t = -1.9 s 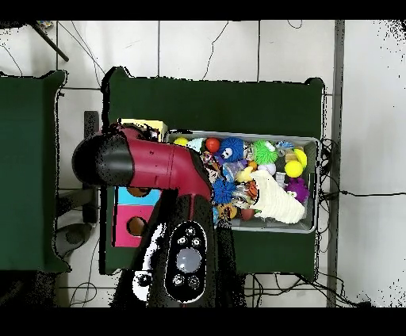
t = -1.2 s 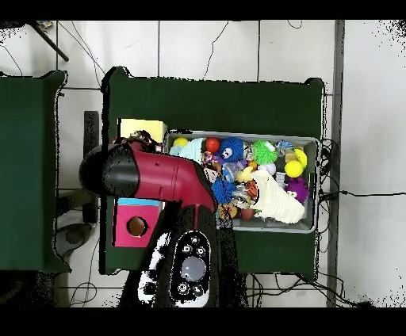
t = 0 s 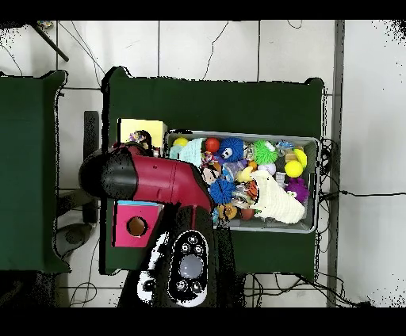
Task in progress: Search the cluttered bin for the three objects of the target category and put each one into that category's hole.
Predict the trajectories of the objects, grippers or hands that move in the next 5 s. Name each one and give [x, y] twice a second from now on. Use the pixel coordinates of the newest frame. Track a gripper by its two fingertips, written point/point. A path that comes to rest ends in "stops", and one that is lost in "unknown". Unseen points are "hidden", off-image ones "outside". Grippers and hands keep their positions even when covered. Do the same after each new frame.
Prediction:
gripper: [146, 147]/[146, 147] [141, 147]/[141, 147] [139, 148]/[139, 148] [140, 149]/[140, 149] [142, 152]/[142, 152] [143, 153]/[143, 153] [142, 155]/[142, 155] [139, 153]/[139, 153] [137, 151]/[137, 151] [138, 150]/[138, 150] [143, 149]/[143, 149]

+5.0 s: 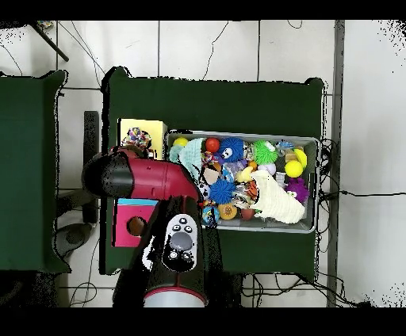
blue plastic cup: hidden hidden hidden hidden hidden hidden hidden hidden [32, 68] [63, 90] [68, 102]
gripper: [143, 149]/[143, 149] [151, 148]/[151, 148] [149, 148]/[149, 148] [148, 150]/[148, 150] [144, 152]/[144, 152] [142, 153]/[142, 153] [137, 152]/[137, 152] [134, 148]/[134, 148] [139, 146]/[139, 146] [145, 144]/[145, 144] [145, 144]/[145, 144]

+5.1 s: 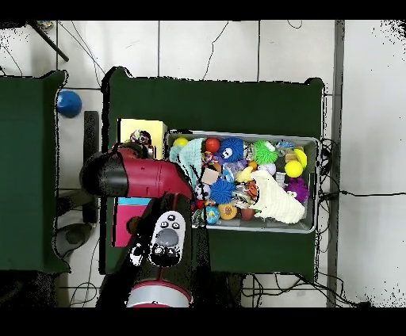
gripper: [145, 144]/[145, 144] [144, 144]/[144, 144] [145, 144]/[145, 144] [149, 141]/[149, 141] [148, 141]/[148, 141] [150, 135]/[150, 135] stops

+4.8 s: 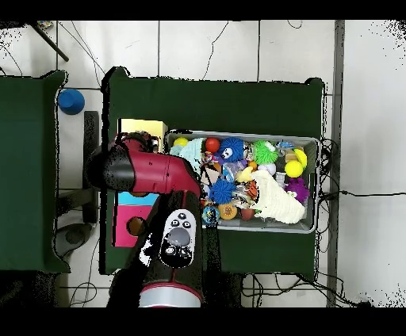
gripper: [148, 134]/[148, 134] [147, 134]/[147, 134] [143, 139]/[143, 139] [145, 141]/[145, 141] [155, 138]/[155, 138] [160, 135]/[160, 135] [193, 130]/[193, 130] [204, 135]/[204, 135] [197, 134]/[197, 134] [199, 135]/[199, 135] [206, 135]/[206, 135]

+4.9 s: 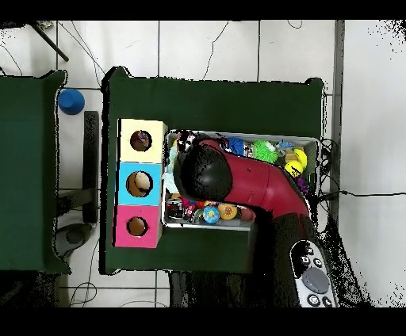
gripper: [205, 135]/[205, 135] [208, 138]/[208, 138] [210, 140]/[210, 140] [210, 141]/[210, 141] [211, 140]/[211, 140] [210, 142]/[213, 142] [196, 144]/[210, 144] [195, 146]/[208, 146] [196, 150]/[209, 150] [200, 144]/[213, 145] [202, 143]/[215, 144]

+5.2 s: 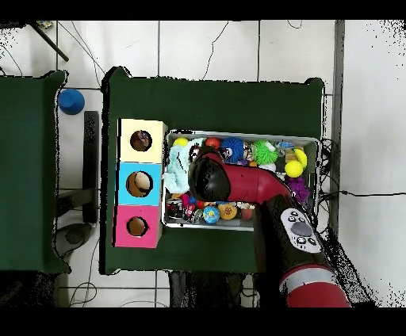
gripper: [201, 145]/[214, 146] [200, 148]/[213, 149] [202, 149]/[214, 149] [203, 151]/[215, 152] [210, 160]/[221, 161] [211, 161]/[223, 162] [209, 159]/[220, 160] [207, 160]/[218, 161] [205, 162]/[215, 163] [209, 163]/[209, 163] [208, 162]/[208, 162]

